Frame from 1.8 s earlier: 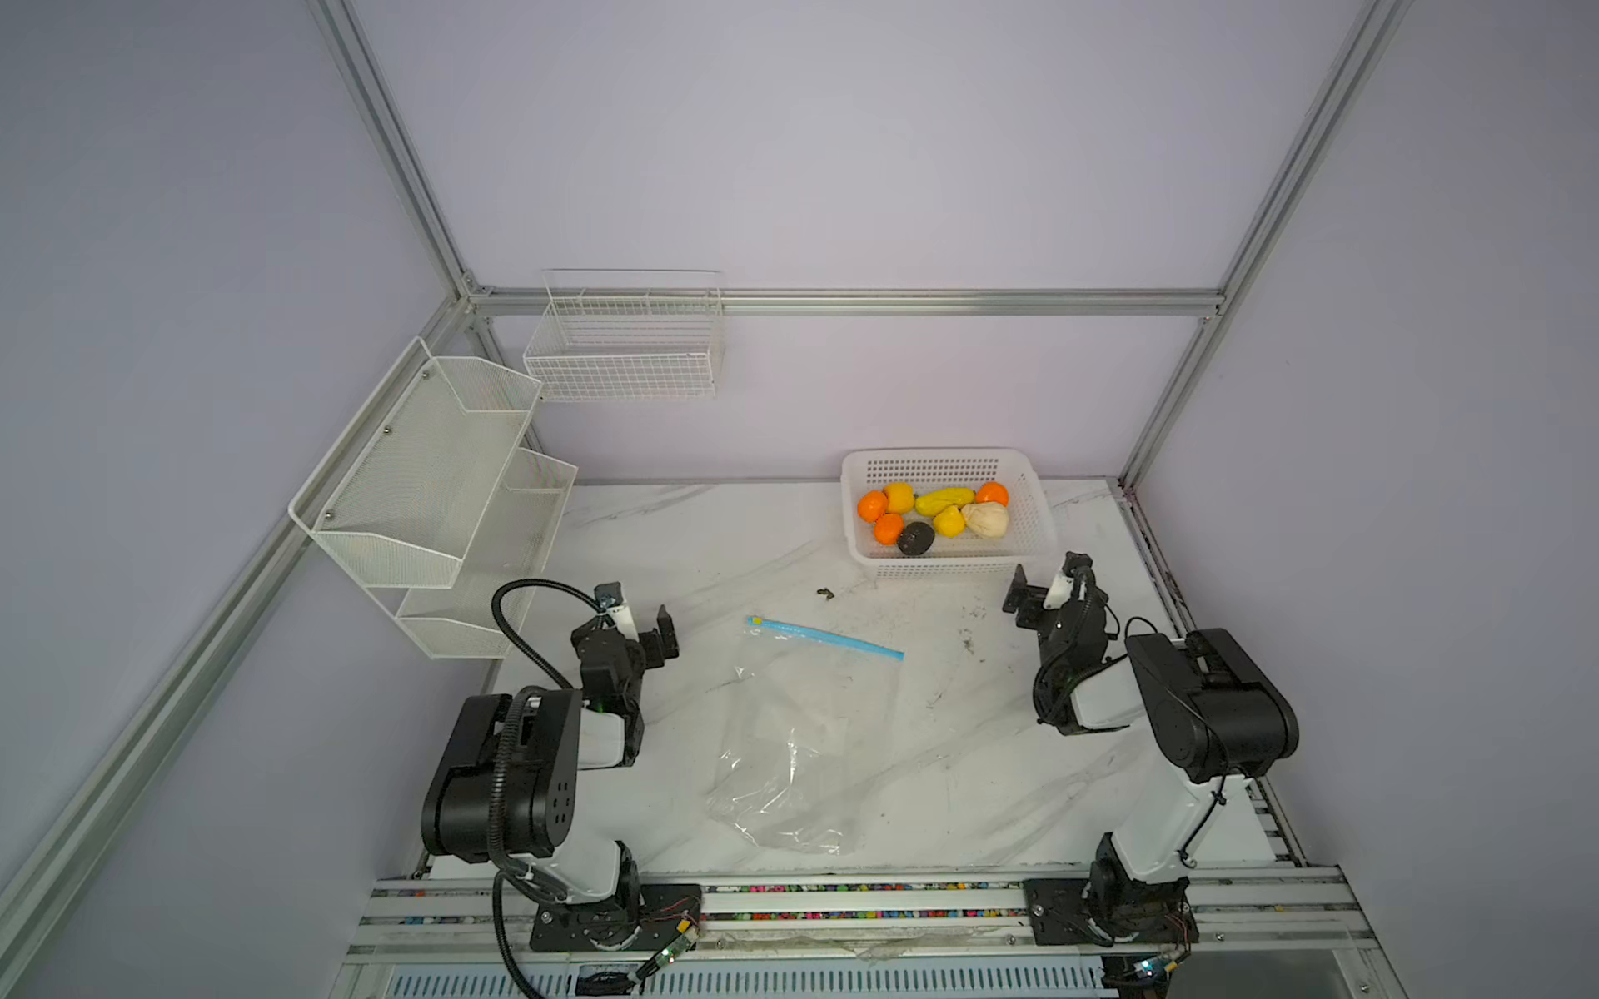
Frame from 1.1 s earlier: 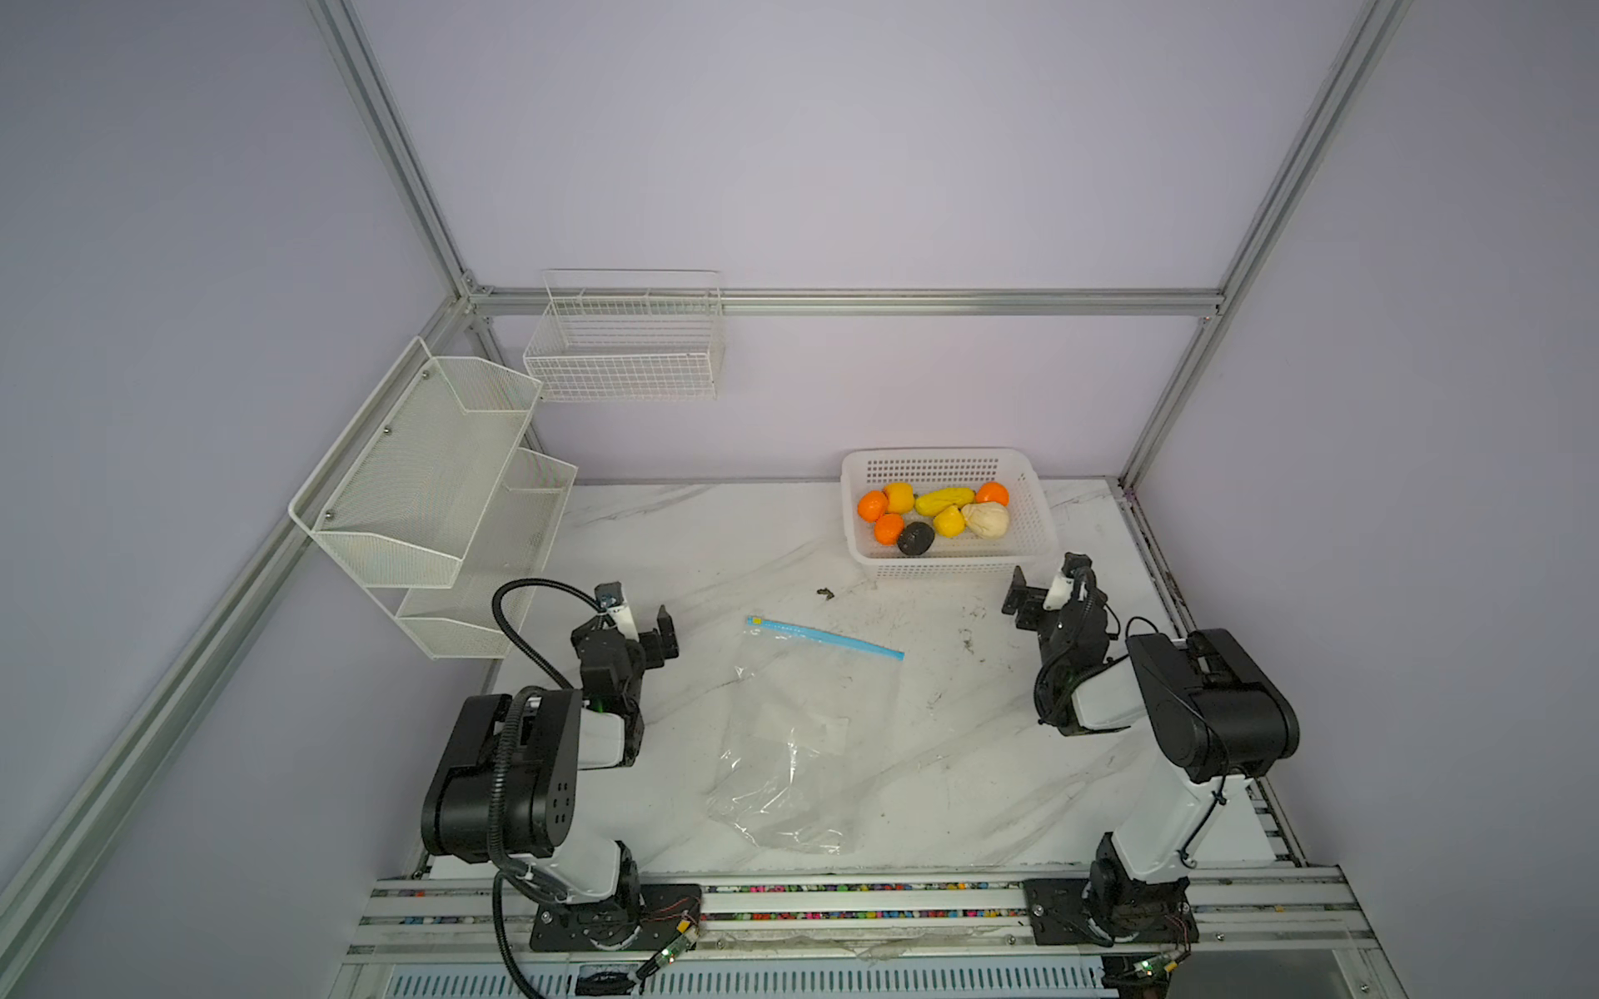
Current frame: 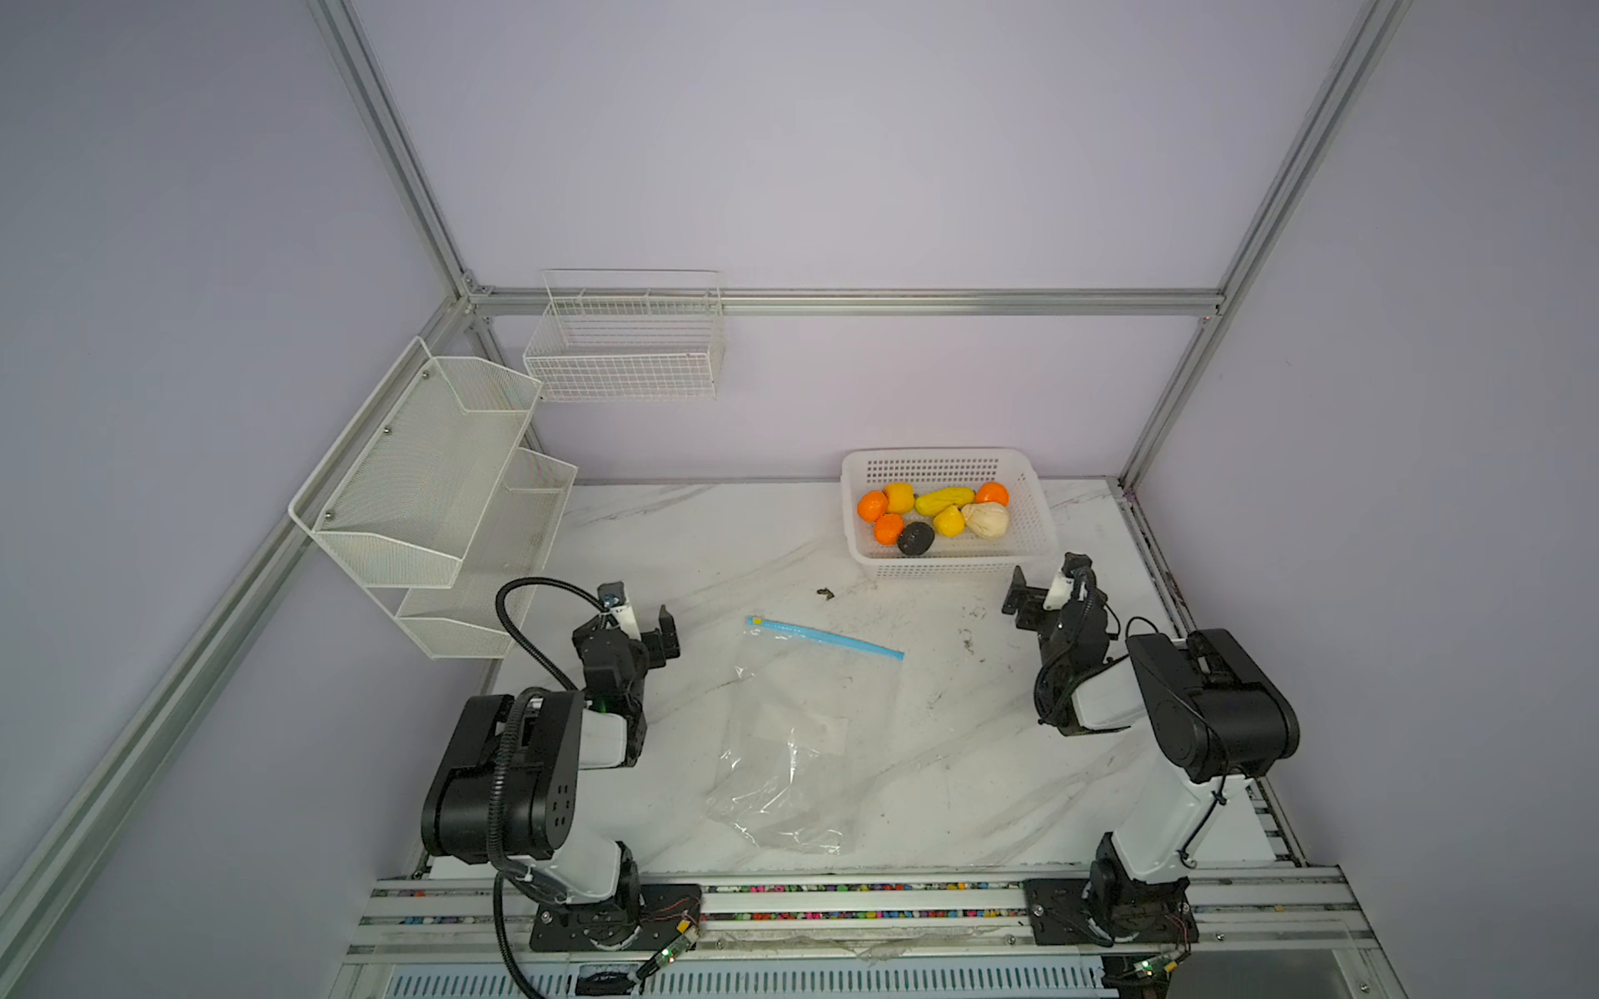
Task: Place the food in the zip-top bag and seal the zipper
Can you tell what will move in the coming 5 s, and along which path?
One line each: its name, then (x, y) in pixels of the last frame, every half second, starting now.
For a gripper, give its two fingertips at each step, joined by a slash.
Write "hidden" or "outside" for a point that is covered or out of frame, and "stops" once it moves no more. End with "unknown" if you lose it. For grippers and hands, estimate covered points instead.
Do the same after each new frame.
clear zip-top bag with blue zipper: (804, 734) (804, 734) (804, 734) (804, 734) (804, 734) (804, 734) (804, 729) (798, 711) (795, 682) (797, 665) (794, 663)
robot's left gripper: (602, 617)/(663, 610) (604, 618)/(664, 610) (590, 609)/(653, 598) (630, 635)/(688, 616) (660, 689)/(714, 663) (690, 733)/(737, 697) (724, 705)/(767, 672) (767, 656)/(805, 631) (767, 602)/(807, 581) (740, 594)/(789, 575) (813, 612)/(860, 605)
robot's right gripper: (1020, 569)/(1078, 577) (1020, 569)/(1078, 577) (1013, 546)/(1073, 552) (909, 550)/(966, 544) (866, 616)/(918, 599) (863, 683)/(912, 675) (859, 730)/(901, 726) (839, 736)/(876, 727) (801, 748)/(840, 732) (806, 719)/(850, 703) (878, 625)/(915, 622)

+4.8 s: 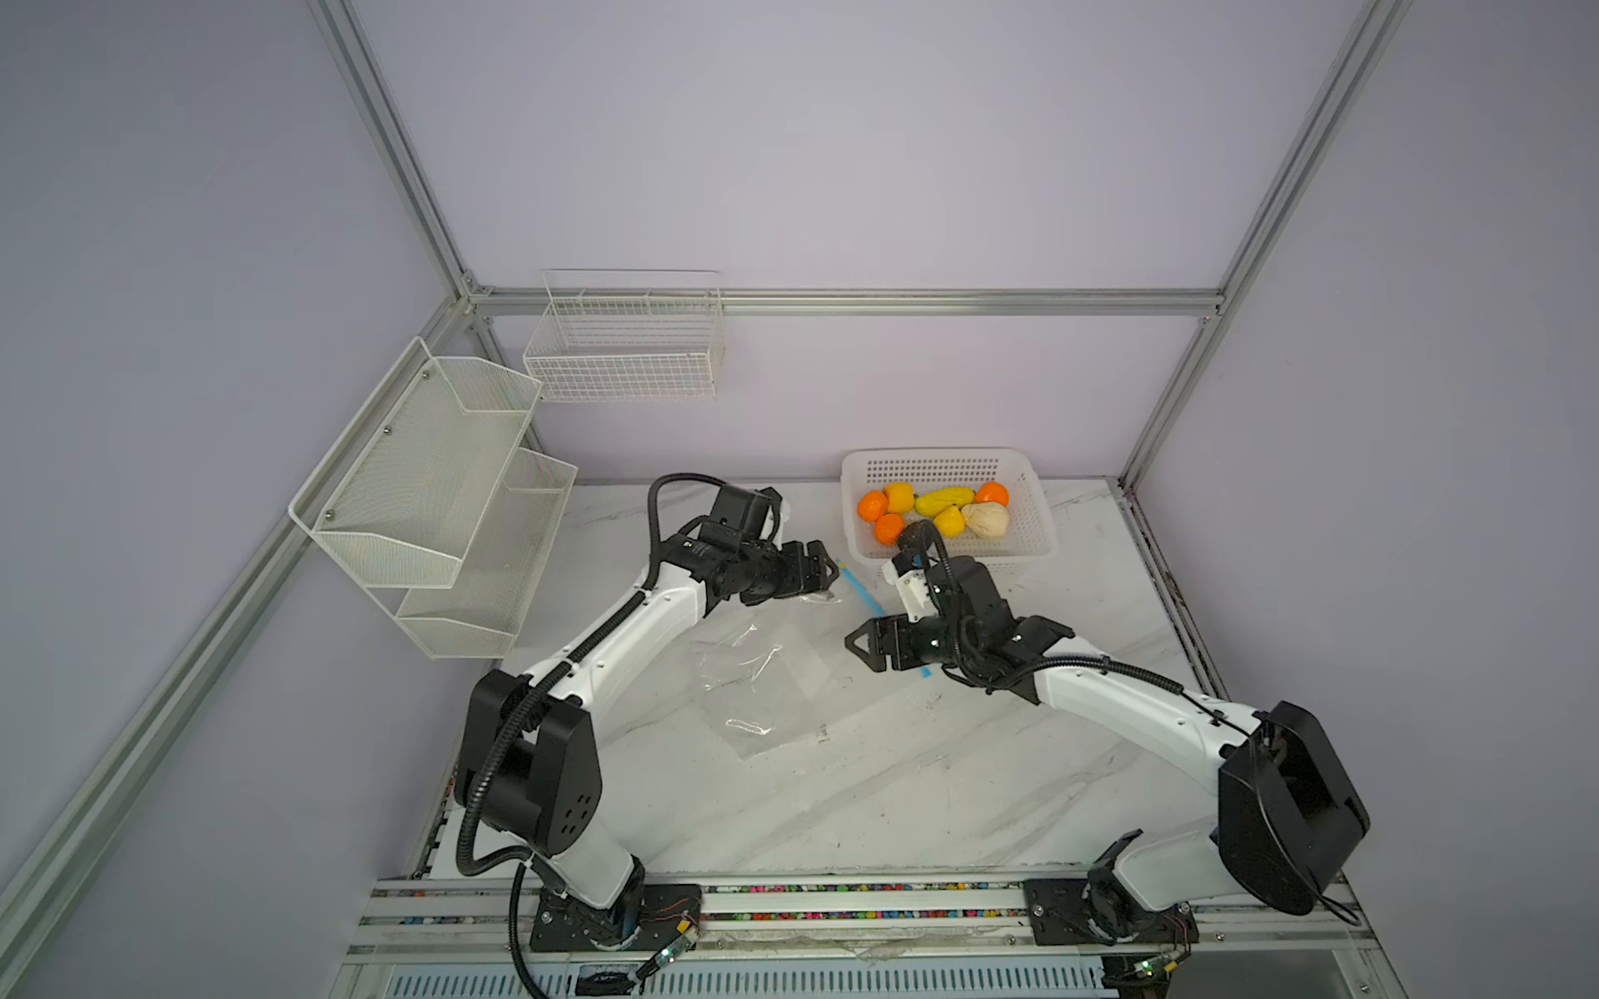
clear zip-top bag with blue zipper: (797, 662) (790, 664) (782, 667) (775, 669) stops
robot's left gripper: (788, 585)/(836, 573) (798, 663)/(844, 655) (781, 688)/(829, 680) (785, 691)/(831, 681) (799, 680)/(843, 669) (803, 685)/(845, 675) (813, 682)/(849, 673) stops
robot's right gripper: (846, 643)/(885, 636) (889, 634)/(923, 632) (888, 649)/(921, 646) (883, 672)/(901, 671) (871, 699)/(886, 699) (871, 701)/(883, 702) (874, 680)/(886, 682) (868, 684)/(878, 687) (866, 684)/(875, 687) (865, 682)/(871, 685) (860, 679)/(863, 681)

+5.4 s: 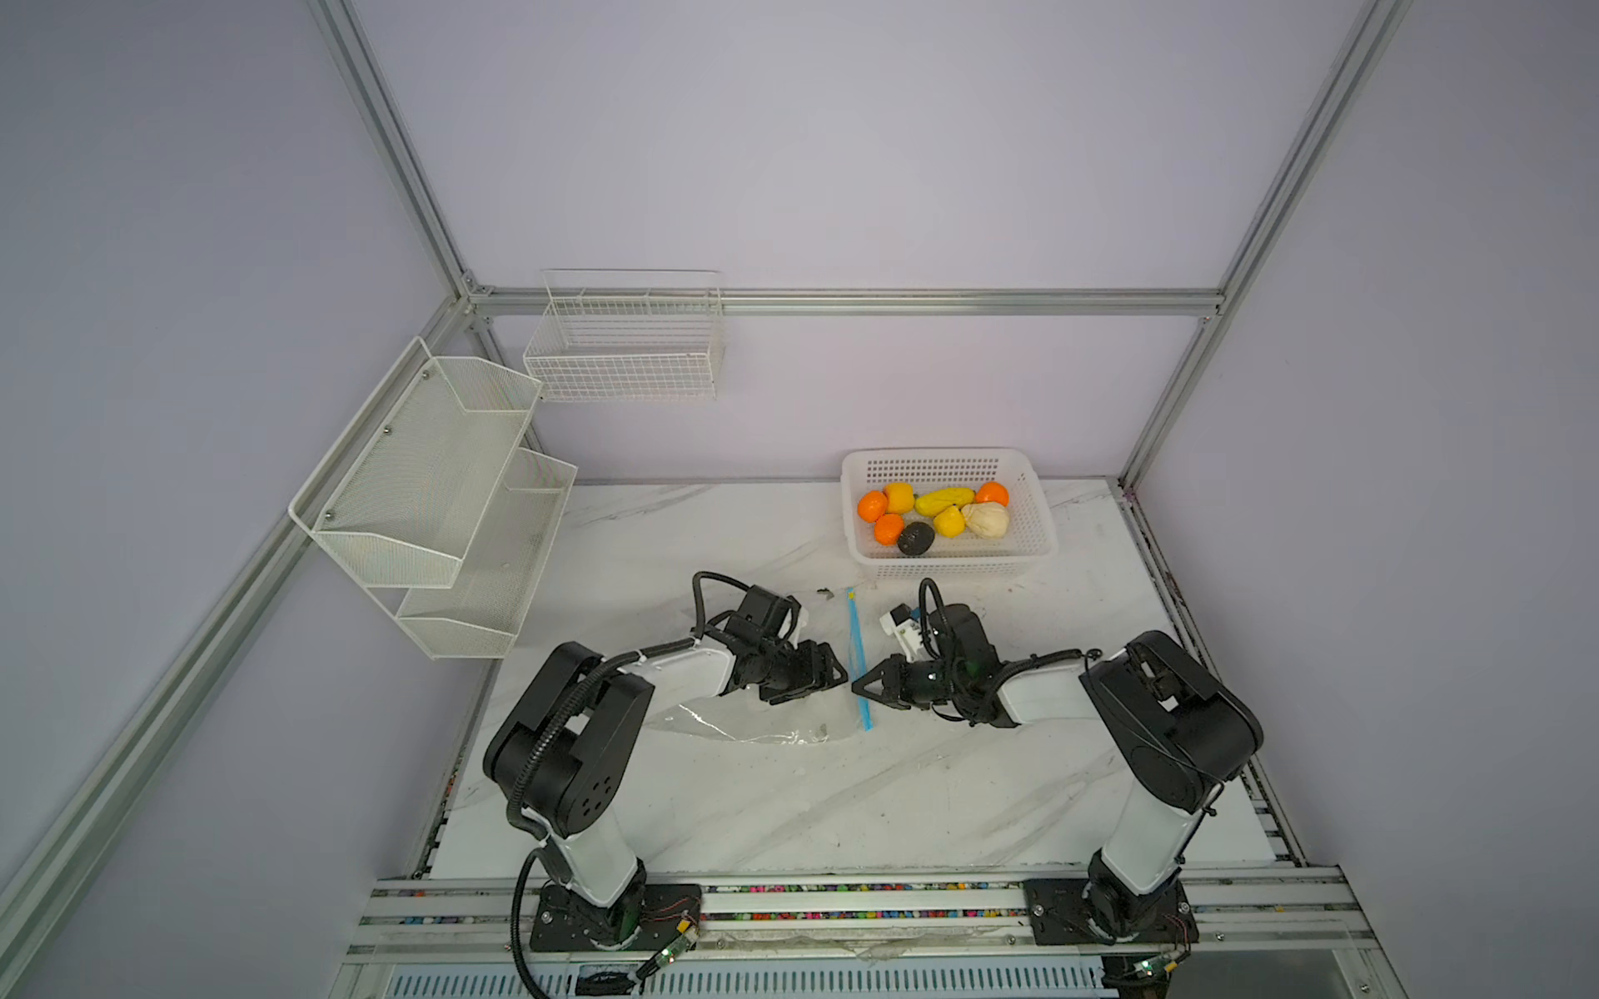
robot's left gripper: (812, 690)/(846, 678) (806, 687)/(839, 675) (813, 673)/(848, 663) (818, 662)/(853, 654) (826, 652)/(846, 649) (830, 652)/(832, 652) (829, 655)/(829, 655) (826, 646)/(827, 646) (830, 650)/(831, 650) (834, 636)/(835, 636) (832, 625)/(833, 625)
robot's right gripper: (853, 689)/(855, 689) (840, 685)/(842, 685) (838, 686)/(839, 686) (837, 688)/(838, 688) (833, 691)/(834, 690) (833, 691)/(834, 690) (830, 695)/(842, 692) (850, 657)/(866, 657) (843, 648)/(860, 651) (835, 659)/(852, 663) (835, 665)/(853, 669)

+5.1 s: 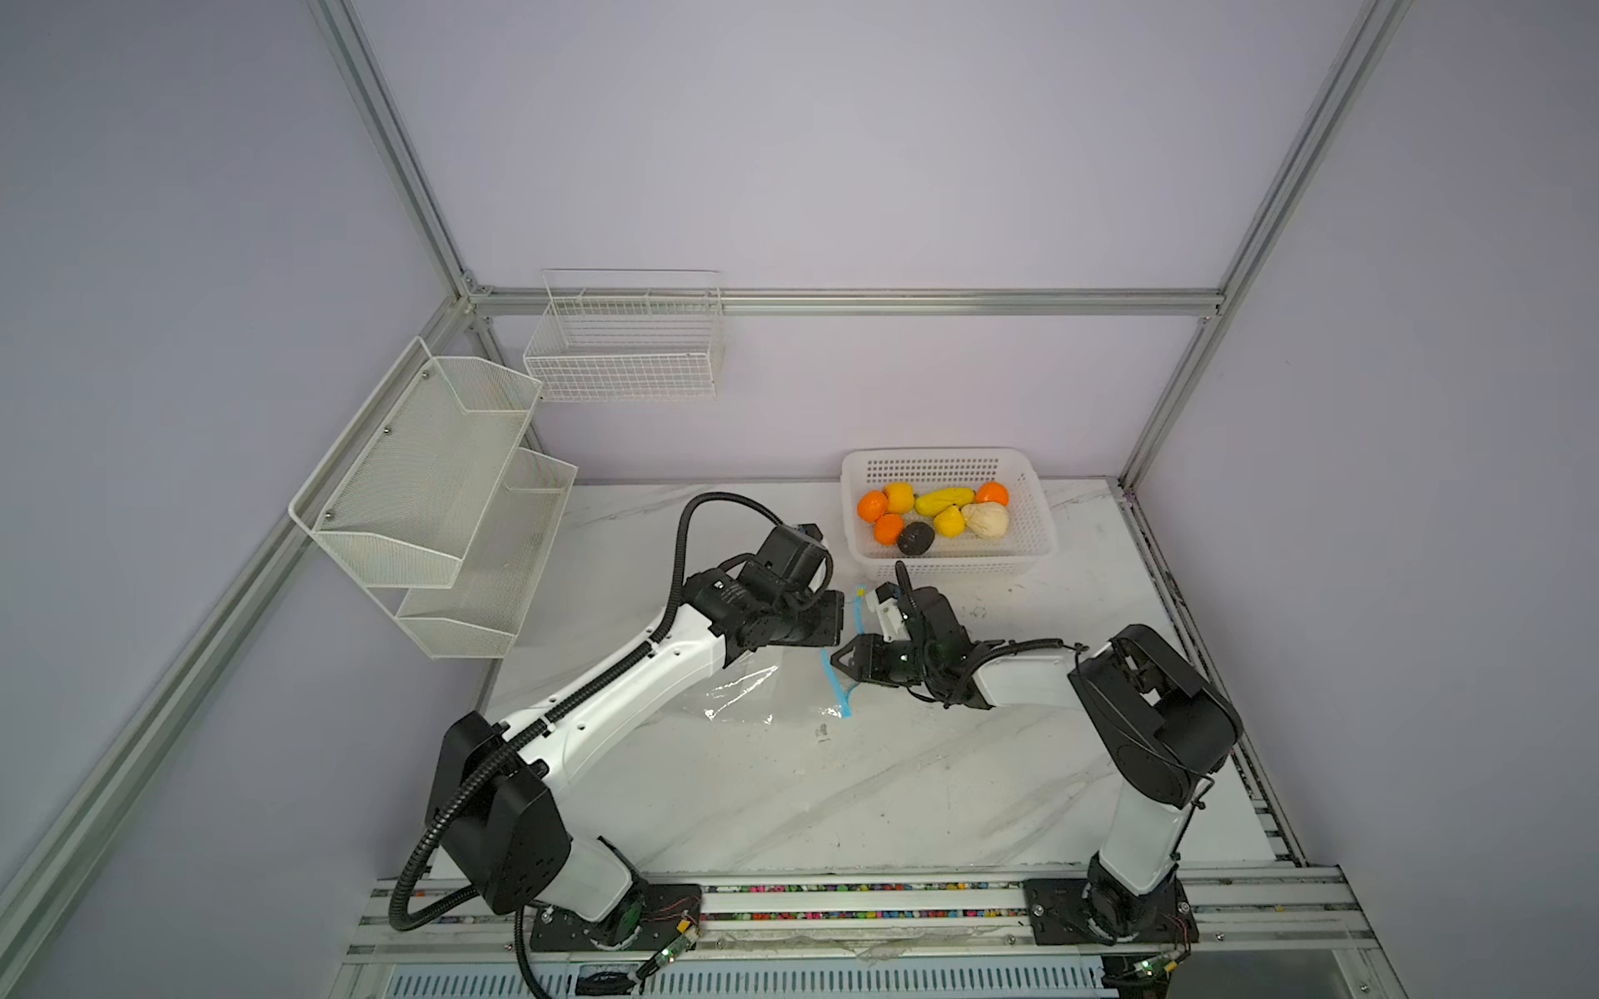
robot's right gripper: (833, 660)/(851, 664) (831, 650)/(850, 654) (838, 645)/(858, 647) (891, 577)/(915, 579) (908, 524)/(935, 525) (913, 517)/(942, 516) (900, 522)/(938, 520) (898, 534)/(935, 532) (902, 530)/(930, 528) (903, 517)/(930, 516) (907, 513)/(934, 512)

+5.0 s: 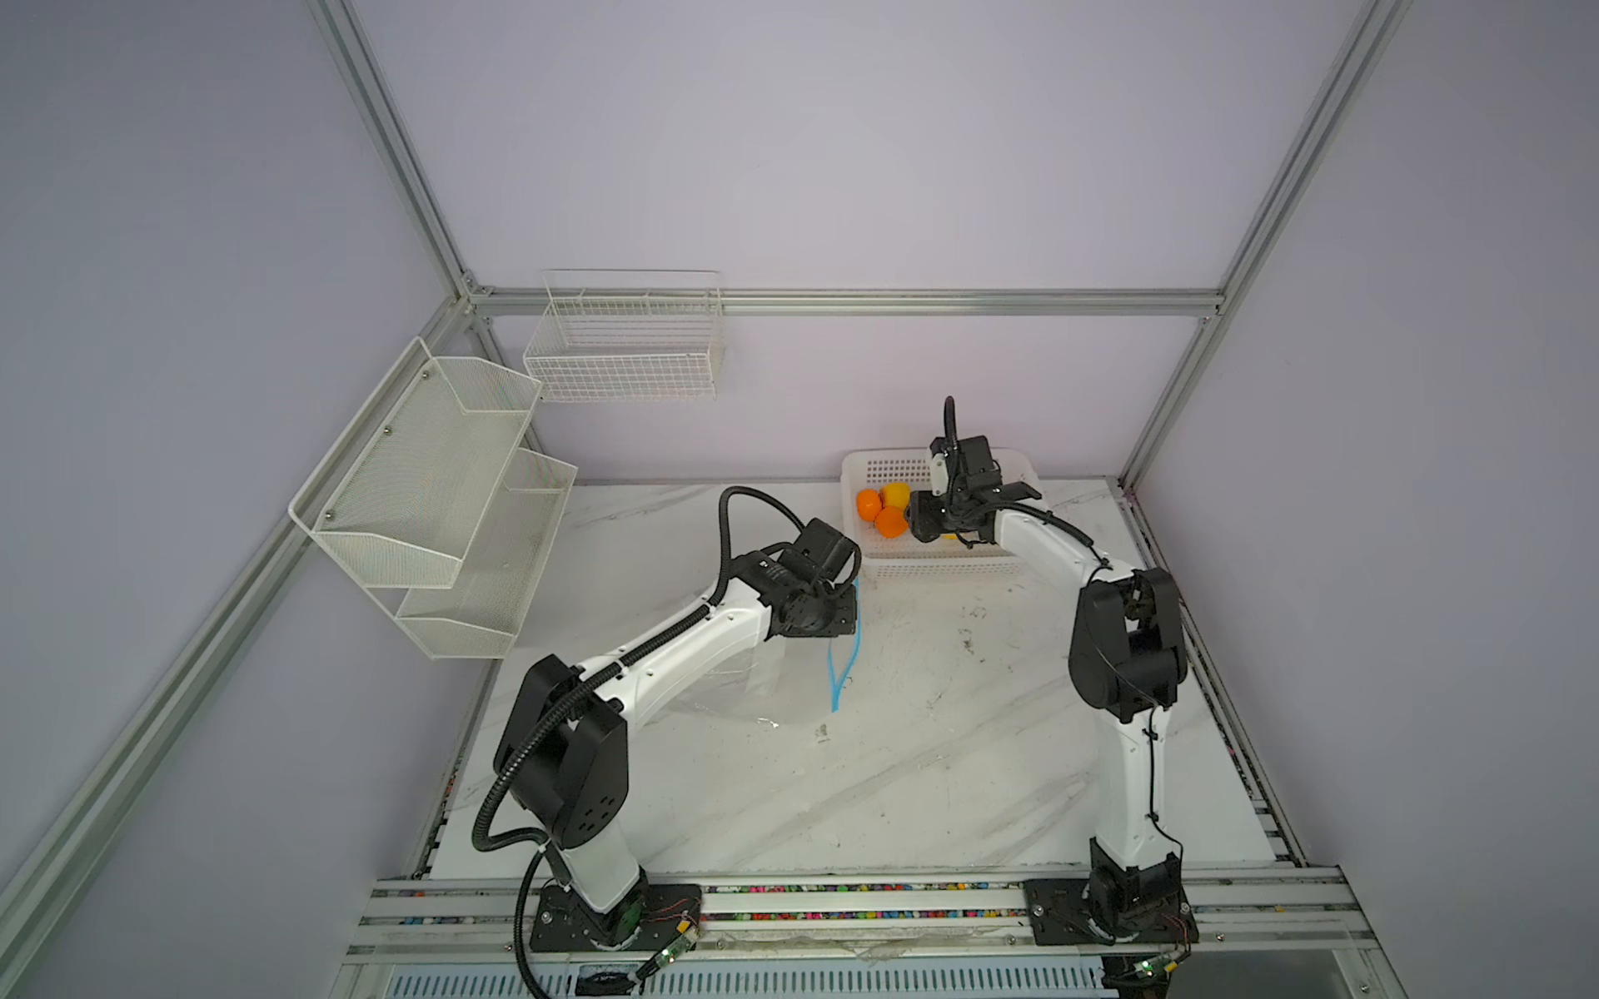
clear zip-top bag with blue zipper: (760, 654) (760, 654) (762, 652) (765, 650) (768, 648) (771, 647) (776, 647) (783, 650) stops
dark avocado: (924, 524) (919, 543) (899, 589) (884, 603) (872, 616) (869, 623) (867, 624) (850, 643) (829, 667) (801, 672) (795, 670)
robot's right gripper: (907, 513)/(934, 512) (908, 525)/(932, 529) (884, 570)/(899, 580) (866, 589)/(880, 601) (855, 594)/(868, 607) (854, 602)/(867, 615) (852, 609)/(867, 621) (844, 606)/(860, 618) (840, 607)/(861, 621) (840, 607)/(863, 621) (850, 597)/(876, 610)

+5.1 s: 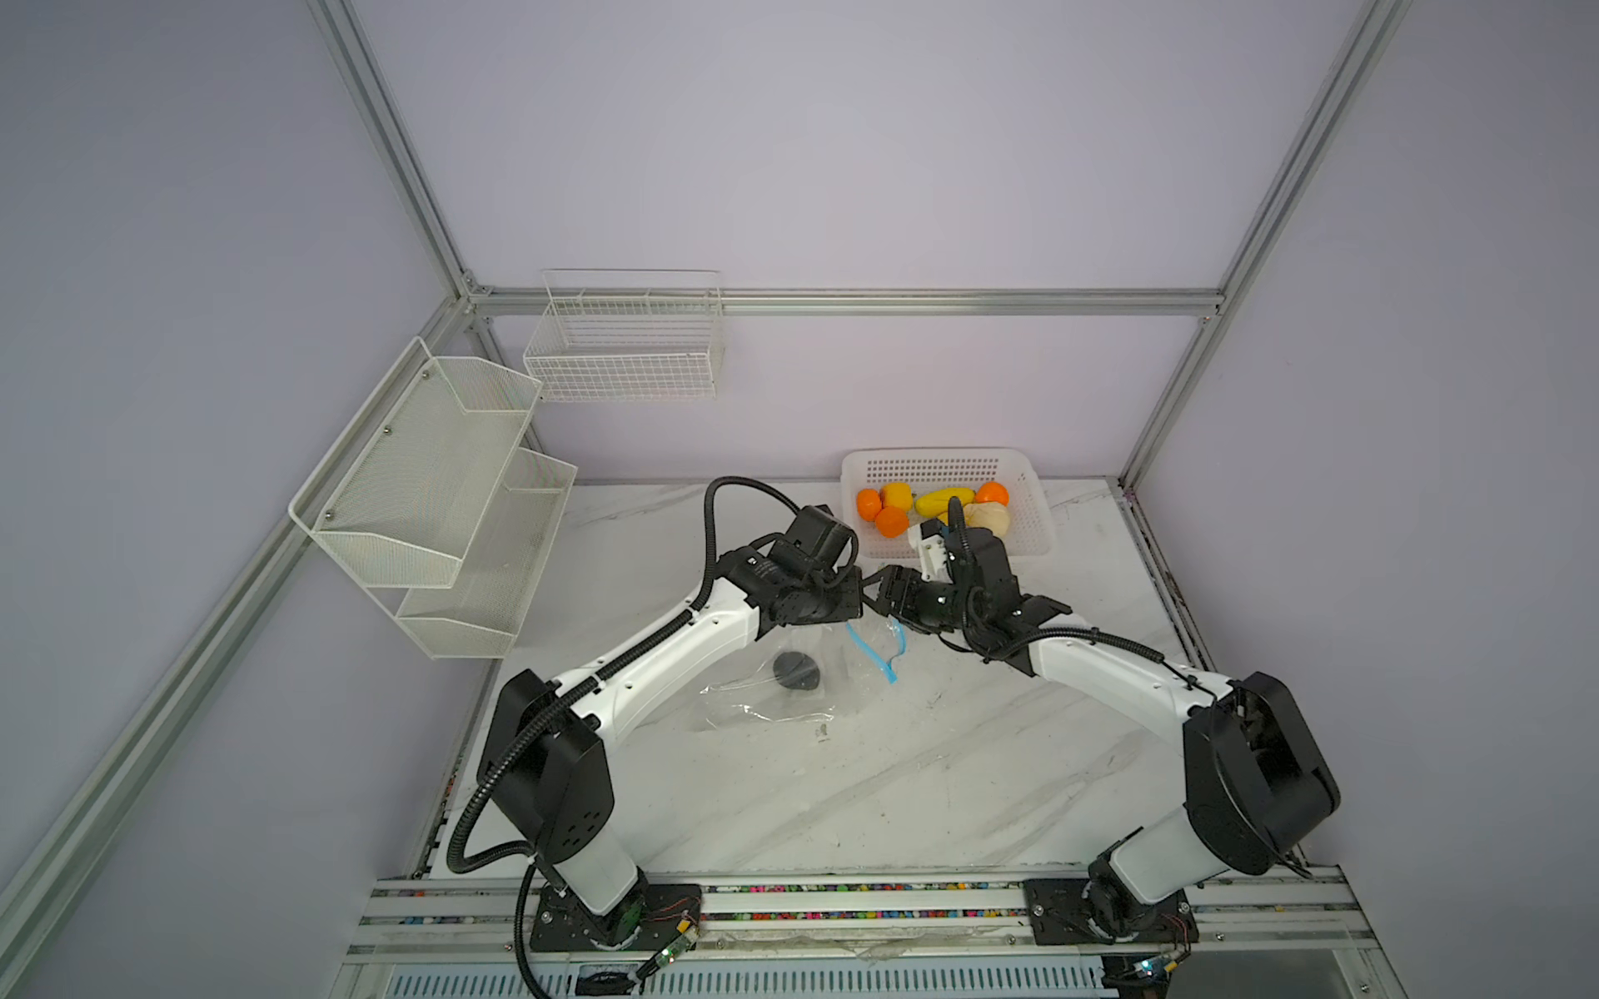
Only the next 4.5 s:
robot's right gripper: (854, 589)/(879, 602) (912, 529)/(947, 536) (947, 516)/(981, 520) (944, 508)/(975, 511) (936, 513)/(967, 516) (936, 509)/(964, 511) stops

